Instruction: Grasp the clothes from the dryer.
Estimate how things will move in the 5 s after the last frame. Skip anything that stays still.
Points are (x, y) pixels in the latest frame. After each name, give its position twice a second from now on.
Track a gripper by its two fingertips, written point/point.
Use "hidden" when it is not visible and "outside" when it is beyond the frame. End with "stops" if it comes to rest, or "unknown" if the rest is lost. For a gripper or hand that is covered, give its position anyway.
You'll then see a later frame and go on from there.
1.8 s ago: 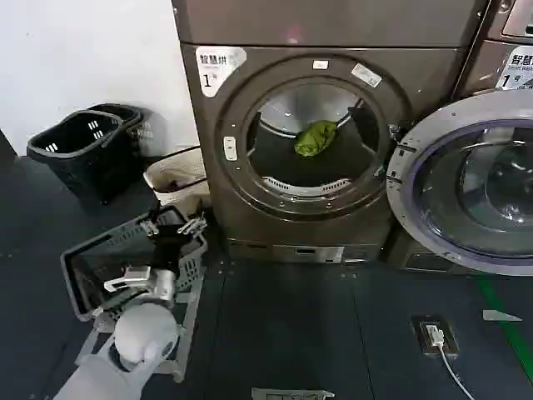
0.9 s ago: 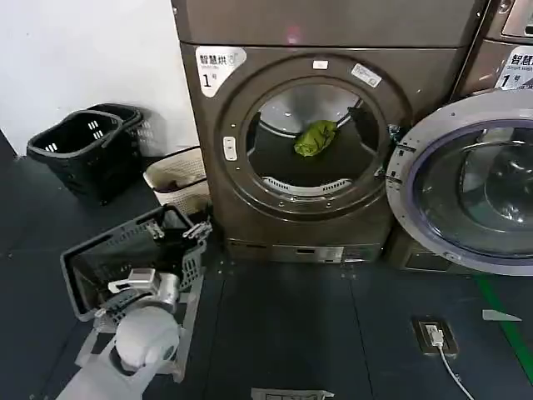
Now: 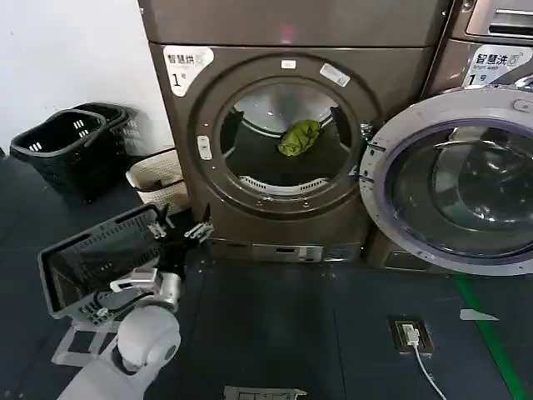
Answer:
green cloth: (299, 138) (285, 138) (278, 138) (269, 137) (264, 137) (264, 138) (263, 140) (266, 145) (265, 151) (263, 157) (261, 164)

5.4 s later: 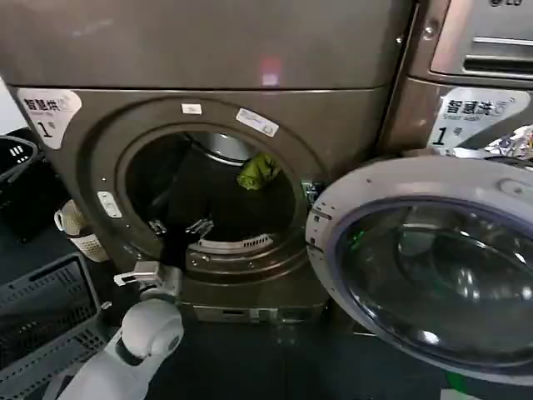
green cloth: (259, 170) (258, 179) (255, 189) (254, 200) hidden hidden hidden hidden hidden hidden hidden
black robot gripper: (167, 201)/(208, 200) (168, 201)/(209, 200) (169, 201)/(210, 201) (169, 201)/(210, 201) (169, 201)/(210, 201) (170, 201)/(211, 201) (186, 193)/(225, 194) (203, 185)/(239, 186) (219, 177)/(253, 179) (222, 173)/(253, 175) (222, 173)/(252, 175)

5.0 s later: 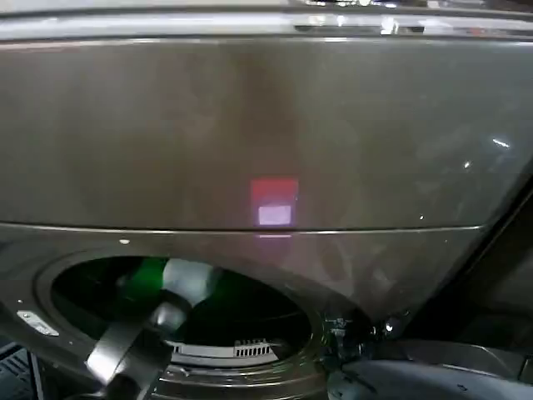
black robot gripper: (222, 173)/(252, 175) (222, 176)/(250, 178) (223, 180)/(250, 183) (222, 186)/(248, 188) (225, 191)/(248, 194) (228, 195)/(243, 197) (231, 197)/(237, 198) (231, 196)/(236, 197) (232, 192)/(237, 193) (229, 185)/(234, 186) (229, 180)/(234, 181)

